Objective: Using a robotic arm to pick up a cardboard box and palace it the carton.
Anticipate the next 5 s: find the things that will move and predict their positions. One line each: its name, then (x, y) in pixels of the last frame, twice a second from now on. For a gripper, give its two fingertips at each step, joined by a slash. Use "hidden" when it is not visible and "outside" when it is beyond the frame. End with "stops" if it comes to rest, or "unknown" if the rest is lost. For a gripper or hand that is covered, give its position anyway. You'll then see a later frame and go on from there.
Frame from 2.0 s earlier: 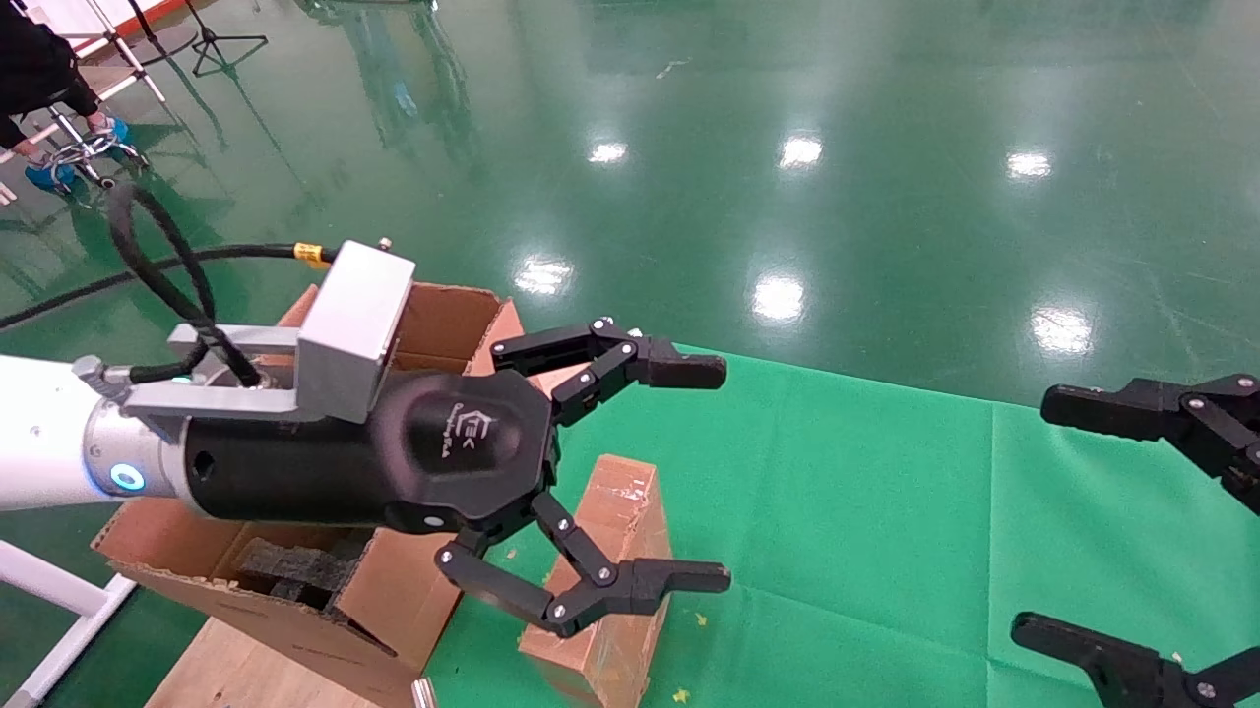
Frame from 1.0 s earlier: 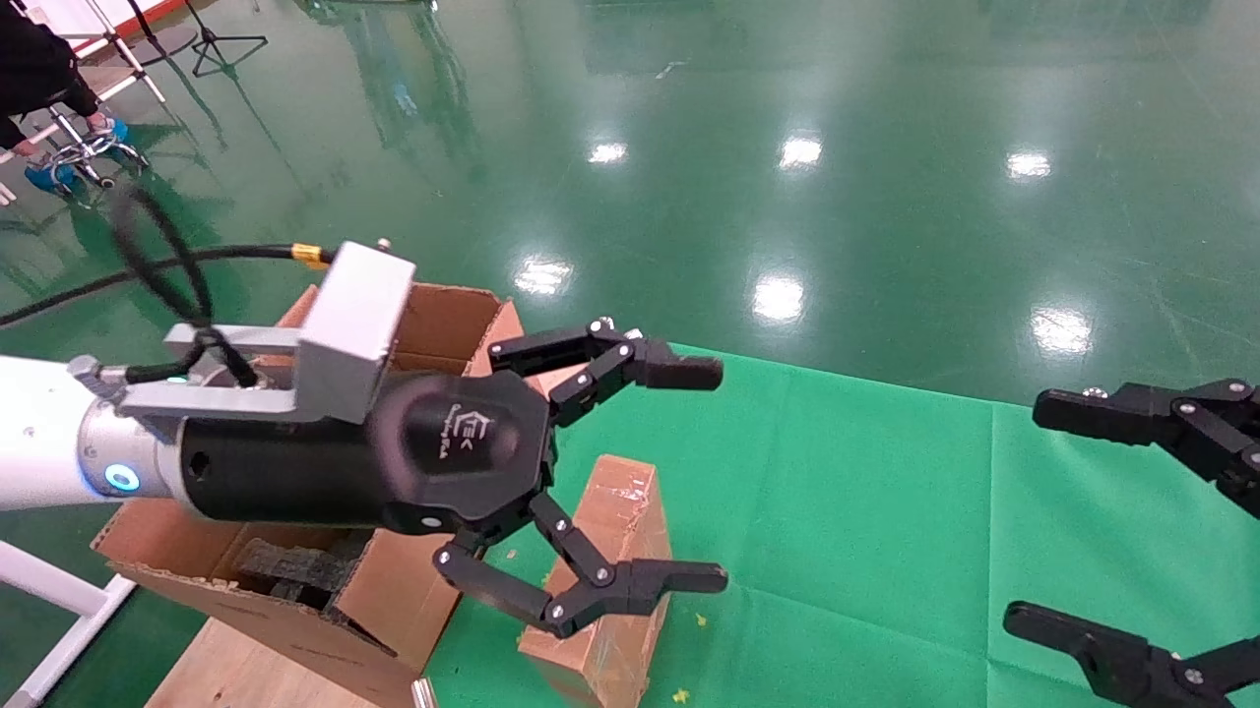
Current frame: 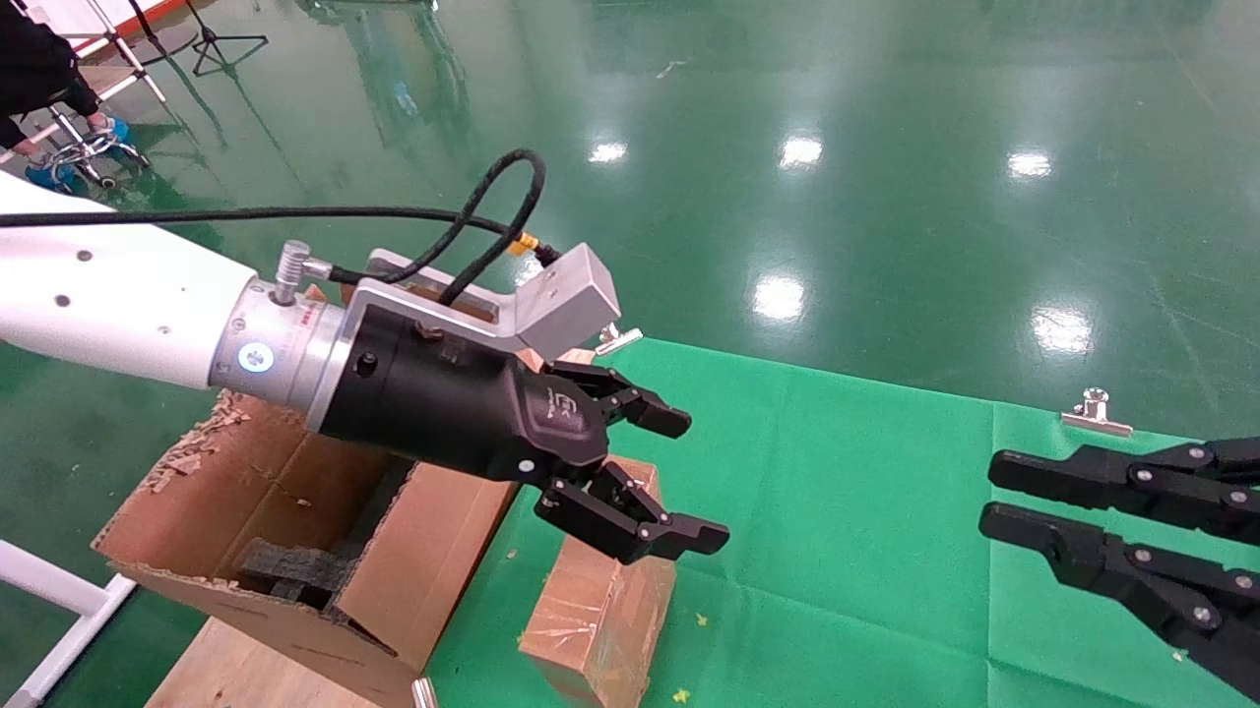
small taped cardboard box: (601, 582) (601, 582) (601, 582) (601, 582) (601, 582) (601, 582) (610, 585) (590, 482) (439, 308) (253, 327) (224, 394)
robot's left gripper: (708, 523)/(682, 431) (676, 511)/(629, 449) (649, 557)/(593, 500) (645, 592)/(587, 533) (648, 613)/(590, 551) (645, 605)/(594, 552) (636, 596)/(608, 566) (619, 499)/(608, 489) (439, 259)/(431, 255) (260, 308)/(252, 305) (222, 369)/(216, 367)
robot's right gripper: (1178, 589)/(1185, 528) (1176, 563)/(1177, 549) (1176, 561)/(1177, 551) (1176, 561)/(1177, 551) (1176, 564)/(1178, 548) (1180, 594)/(1187, 523) (1207, 654)/(1219, 488) (1236, 694)/(1247, 472) stops

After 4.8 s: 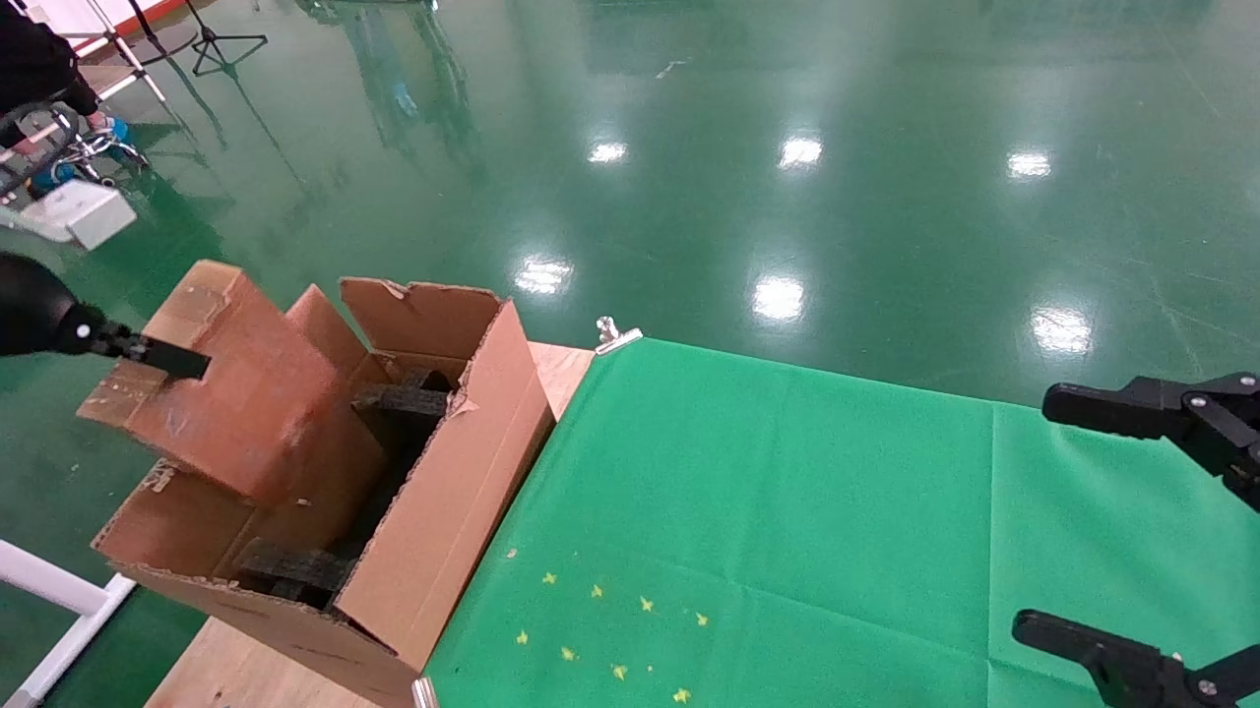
small taped cardboard box: (217, 384) (236, 410) (253, 432) (261, 441) (272, 455) (288, 470) (301, 482) (304, 486) (315, 494) (335, 507) (346, 515)
robot's left gripper: (229, 352)/(222, 349) (223, 388)/(216, 385) (224, 395)/(218, 393) (238, 410)/(231, 408) (256, 440)/(250, 438) (286, 463)/(280, 461) (302, 488)/(297, 485) (306, 494)/(299, 491) (306, 476)/(285, 467) (340, 422)/(295, 409) (410, 303)/(361, 307)

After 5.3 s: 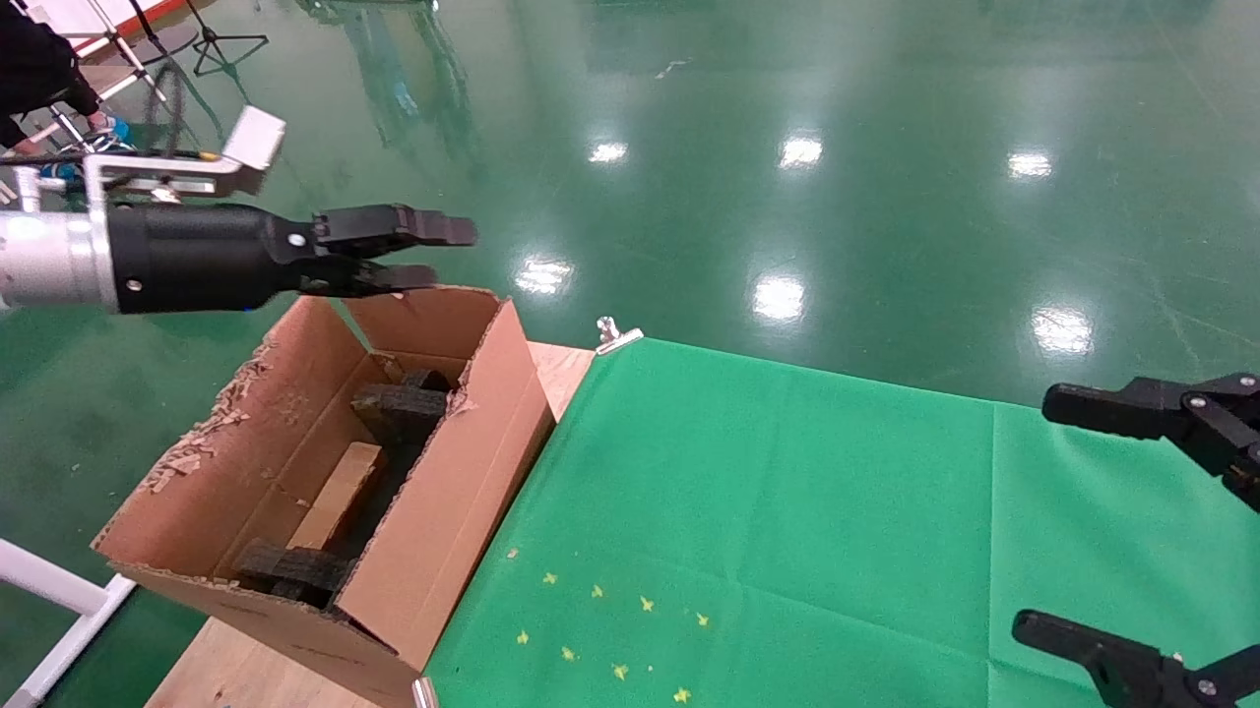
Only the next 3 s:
robot's left gripper: (449, 257)/(410, 276) (487, 249)/(455, 268) (567, 288)/(538, 279) (633, 346)/(610, 297) (684, 436)/(672, 331) (717, 559)/(717, 388) (719, 574)/(721, 395)

